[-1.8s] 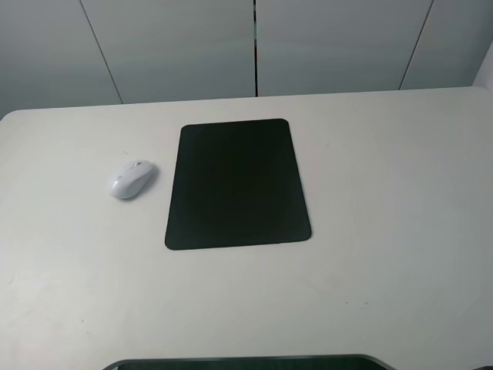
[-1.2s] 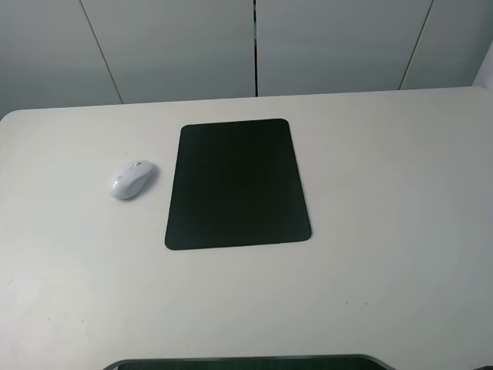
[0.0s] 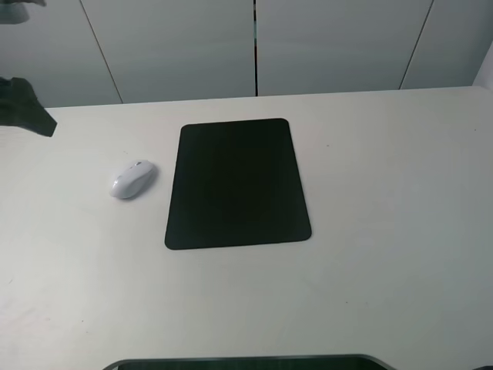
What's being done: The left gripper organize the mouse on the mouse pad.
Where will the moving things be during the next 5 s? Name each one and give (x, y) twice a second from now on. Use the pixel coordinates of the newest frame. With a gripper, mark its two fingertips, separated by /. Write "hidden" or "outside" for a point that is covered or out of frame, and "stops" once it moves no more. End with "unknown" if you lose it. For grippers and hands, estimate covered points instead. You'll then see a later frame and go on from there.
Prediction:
white computer mouse: (132, 180) (132, 180) (132, 180) (132, 180) (132, 180) (132, 180) (132, 181) (132, 181) (130, 166) (155, 158) (194, 161)
left gripper: (6, 123)/(52, 136) (42, 137)/(81, 151) (79, 150)/(110, 166) (115, 163)/(140, 181) (120, 170)/(146, 187) (122, 173)/(145, 188) (123, 176)/(144, 190) (123, 176)/(144, 190) (121, 163)/(144, 174) (140, 163)/(172, 162) (177, 167)/(212, 164)

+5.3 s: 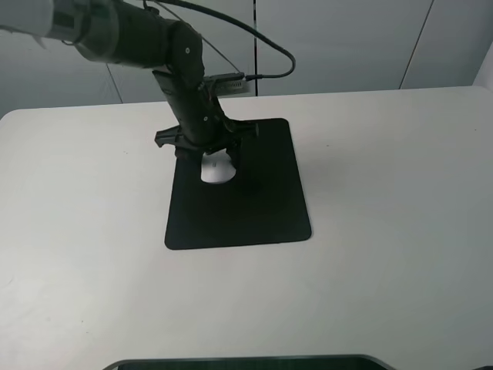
white computer mouse: (218, 164) (235, 166) (236, 170) stops
left gripper: (200, 170)/(236, 167) (217, 172)/(253, 169) (220, 174)/(255, 172) (218, 175)/(259, 173) (214, 172)/(260, 169) (205, 142)/(256, 138) (139, 131)/(192, 126) (31, 148)/(90, 141) outside outside outside

